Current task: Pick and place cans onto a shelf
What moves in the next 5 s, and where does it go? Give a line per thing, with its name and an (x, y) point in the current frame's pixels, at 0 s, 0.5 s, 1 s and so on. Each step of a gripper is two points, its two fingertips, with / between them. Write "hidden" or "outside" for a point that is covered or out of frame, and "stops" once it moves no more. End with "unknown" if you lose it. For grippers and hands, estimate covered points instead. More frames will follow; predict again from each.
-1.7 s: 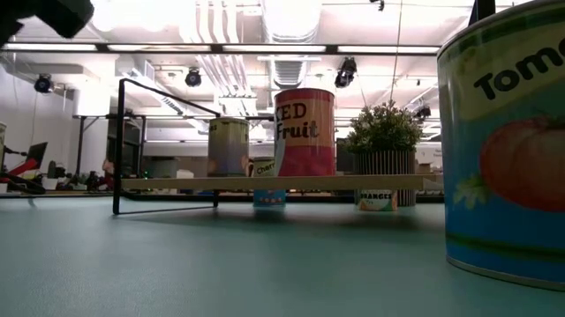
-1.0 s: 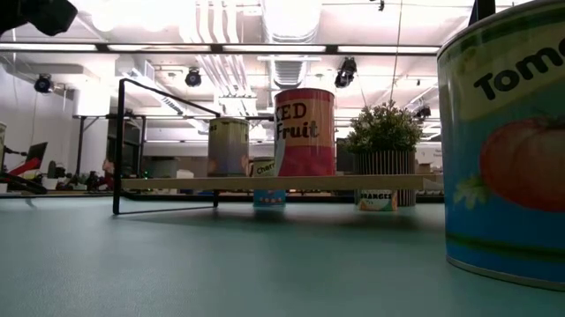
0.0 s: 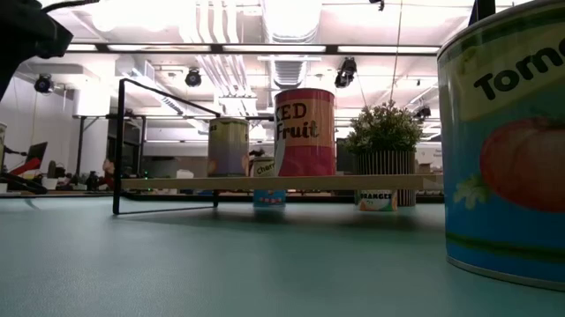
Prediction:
green oranges can: (2, 148) hidden hidden (28, 35) (138, 38) (177, 71) (192, 112) (198, 123) (203, 132) (209, 136) (211, 137)
robot's left gripper: outside outside outside outside (136, 7)/outside (174, 52)/(194, 41) (182, 88)/(200, 83) (201, 93)/(178, 92) (218, 101)/(190, 99) (219, 101)/(191, 99) (228, 74)/(214, 71)

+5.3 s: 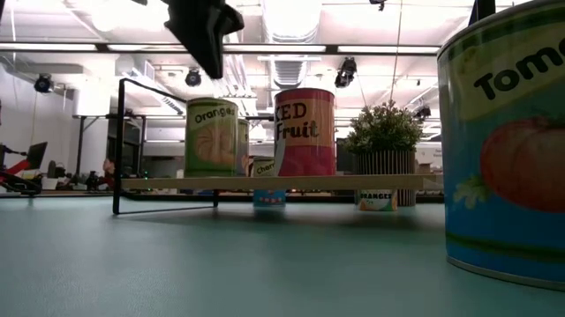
green oranges can: (211, 137) (204, 137) (200, 138) stops
robot's left gripper: (218, 79)/(217, 79) (191, 106)/(191, 106) (191, 105)/(191, 105) (193, 105)/(193, 105) (196, 108)/(196, 108) (191, 114)/(191, 114) (197, 109)/(197, 109) (213, 73)/(213, 73) (205, 107)/(205, 107) (195, 126)/(195, 126) (197, 125)/(197, 125)

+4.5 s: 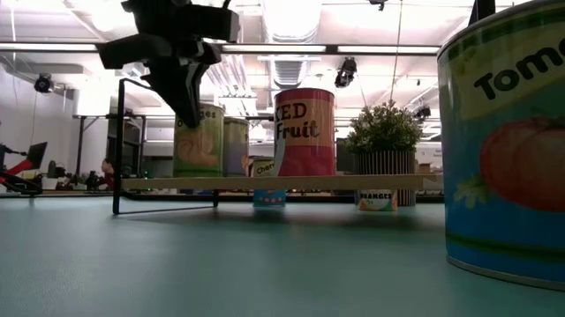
robot's left gripper: (195, 126)/(195, 126) (197, 125)/(197, 125) (204, 103)/(204, 103) (169, 113)/(169, 113) (186, 134)/(186, 134) (192, 135)/(192, 135) (196, 128)/(196, 128) (169, 12)/(169, 12) outside outside outside

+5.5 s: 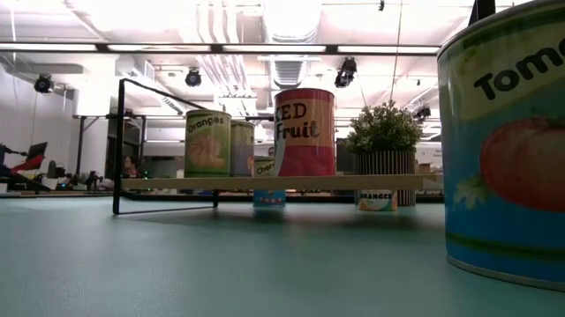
red pineapple can: hidden hidden hidden hidden hidden hidden hidden hidden hidden (42, 14) (103, 23)

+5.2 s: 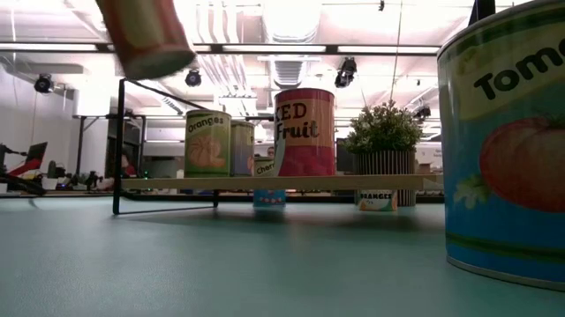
red pineapple can: (143, 28) (182, 45) (191, 69) (194, 90) (194, 98) (190, 108) (188, 120) (189, 129) stops
robot's left gripper: (141, 7)/outside (184, 36)/(173, 13) (207, 56)/(199, 42) (202, 81)/(193, 75) (200, 87)/(190, 75) (193, 102)/(183, 94) (195, 104)/(189, 99) (194, 116)/(189, 113) (197, 115)/(191, 112) (214, 74)/(209, 58) (192, 85)/(185, 79)

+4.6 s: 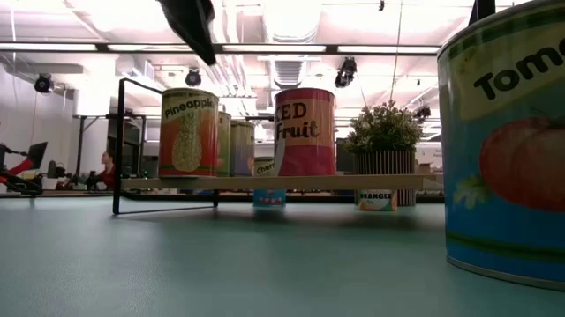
red pineapple can: (189, 133) (189, 133) (189, 133) (182, 133) (176, 133) stops
robot's left gripper: (213, 64)/(205, 46) (189, 88)/(185, 86) (180, 87)/(180, 87) (163, 102)/(163, 102) (168, 104)/(168, 104) (178, 71)/(178, 71) (165, 98)/(165, 98) (166, 113)/(166, 113) (165, 97)/(165, 97) (222, 5)/(222, 5) outside

